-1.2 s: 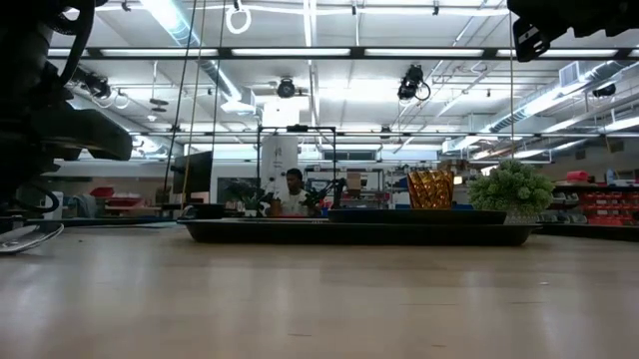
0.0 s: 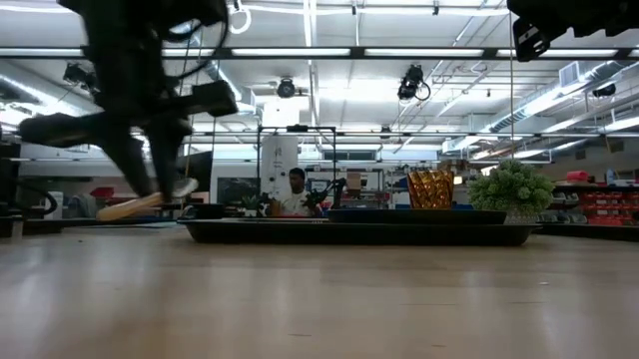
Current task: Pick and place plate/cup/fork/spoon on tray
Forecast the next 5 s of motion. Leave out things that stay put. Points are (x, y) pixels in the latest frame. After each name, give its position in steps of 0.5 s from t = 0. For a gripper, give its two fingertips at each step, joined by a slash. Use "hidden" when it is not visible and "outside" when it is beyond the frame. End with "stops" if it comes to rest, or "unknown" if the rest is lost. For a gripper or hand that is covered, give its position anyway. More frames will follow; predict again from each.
metal utensil with wooden handle: (148, 201) (237, 181) (268, 183) (274, 203) hidden hidden hidden hidden hidden hidden hidden
robot's left gripper: (151, 205)/(164, 202) (253, 174)/(261, 170) (279, 180)/(286, 177) (280, 211)/(287, 210) (274, 228)/(281, 228) (272, 215)/(290, 213) (351, 126)/(357, 123) (386, 76)/(388, 76) outside outside (220, 2)/(219, 1)
robot's right gripper: (513, 6)/(511, 8) (513, 10)/(511, 12) (514, 11)/(511, 13) (512, 12)/(510, 14) (512, 15)/(510, 17) (513, 15)/(511, 17) outside (513, 7)/(512, 9) (508, 37)/(508, 37) (499, 59)/(499, 60) (498, 64)/(498, 65)

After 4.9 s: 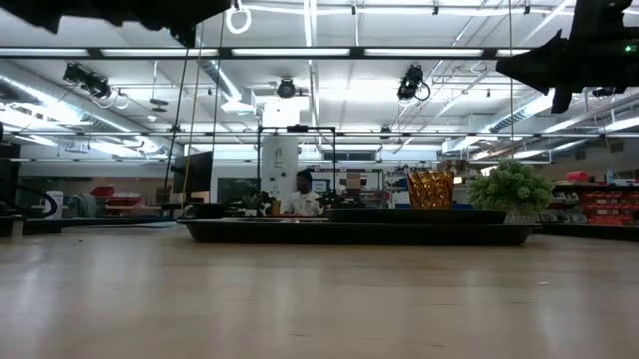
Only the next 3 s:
robot's left gripper: (235, 0)/outside outside (152, 45)/(149, 42) (116, 56)/(111, 52) (118, 37)/(113, 33) stops

